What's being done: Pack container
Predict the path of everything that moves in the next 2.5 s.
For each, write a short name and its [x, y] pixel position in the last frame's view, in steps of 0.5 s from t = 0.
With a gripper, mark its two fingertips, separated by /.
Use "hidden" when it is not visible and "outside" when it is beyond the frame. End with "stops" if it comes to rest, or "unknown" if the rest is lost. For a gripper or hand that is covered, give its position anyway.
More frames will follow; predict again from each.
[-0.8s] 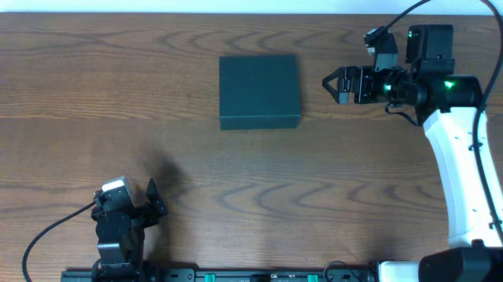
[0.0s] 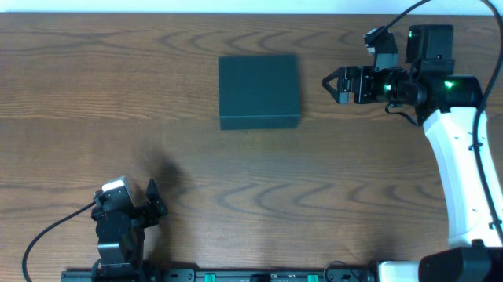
robot's right gripper: [323, 81]/[357, 79] [344, 108]/[390, 85] [363, 156]/[415, 143] [344, 175]/[387, 167] [340, 179]/[381, 171] [340, 179]/[381, 171]

